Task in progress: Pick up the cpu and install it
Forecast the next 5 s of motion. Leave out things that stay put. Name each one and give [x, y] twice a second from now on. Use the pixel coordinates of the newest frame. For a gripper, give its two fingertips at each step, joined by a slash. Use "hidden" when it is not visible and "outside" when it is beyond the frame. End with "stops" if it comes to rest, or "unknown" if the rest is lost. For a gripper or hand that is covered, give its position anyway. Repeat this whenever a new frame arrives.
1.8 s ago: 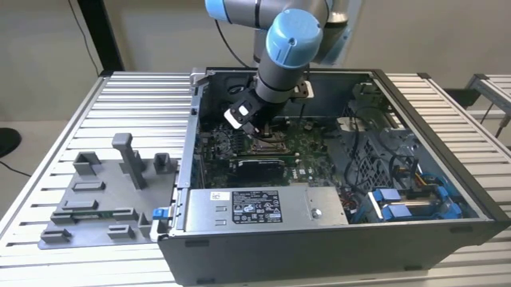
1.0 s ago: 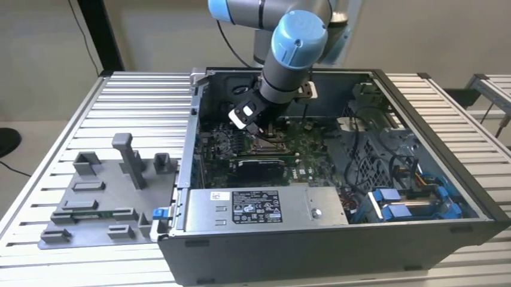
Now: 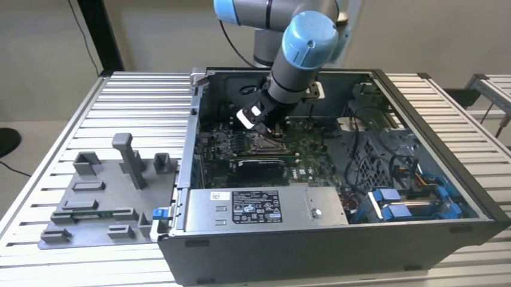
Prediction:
gripper: [264, 130]/[264, 130] [264, 129]/[264, 129] [260, 127]/[260, 127] [253, 127]/[253, 127] stops

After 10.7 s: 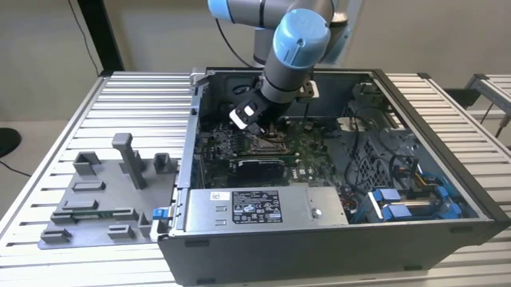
gripper: [258, 130]/[258, 130] [259, 130]/[259, 130] [261, 130]/[261, 130] [263, 130]/[263, 130] [265, 130]/[265, 130] [266, 130]/[266, 130] stops

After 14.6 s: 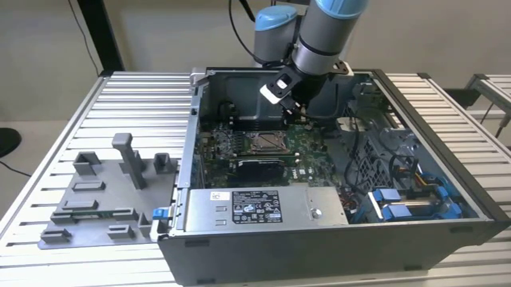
gripper: [283, 127]/[283, 127] [284, 126]/[284, 126] [282, 130]/[282, 130] [276, 132]/[276, 132] [275, 137]/[275, 137] [268, 138]/[268, 138] [263, 138]/[263, 138] stops

